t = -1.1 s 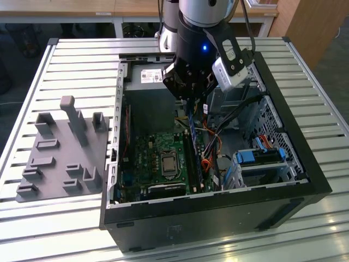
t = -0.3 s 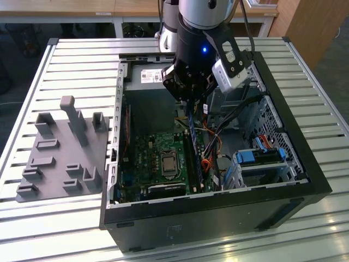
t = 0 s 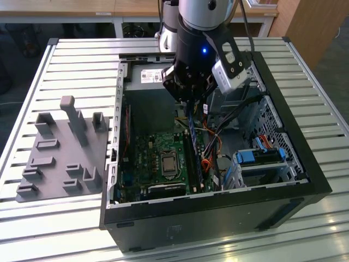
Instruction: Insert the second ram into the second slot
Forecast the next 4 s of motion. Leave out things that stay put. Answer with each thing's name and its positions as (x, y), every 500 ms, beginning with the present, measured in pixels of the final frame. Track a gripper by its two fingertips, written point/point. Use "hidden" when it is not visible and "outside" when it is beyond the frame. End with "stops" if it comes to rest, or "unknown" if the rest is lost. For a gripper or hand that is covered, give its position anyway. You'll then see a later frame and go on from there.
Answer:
blue RAM stick: (191, 122) (190, 123) (190, 125) (190, 126) (190, 128) (190, 129) (189, 131) stops
black robot gripper: (188, 115)/(193, 115) (188, 116)/(192, 116) (188, 118)/(192, 118) (188, 119)/(192, 119) (187, 121)/(192, 121) (187, 122)/(191, 122) (187, 124)/(191, 124) stops

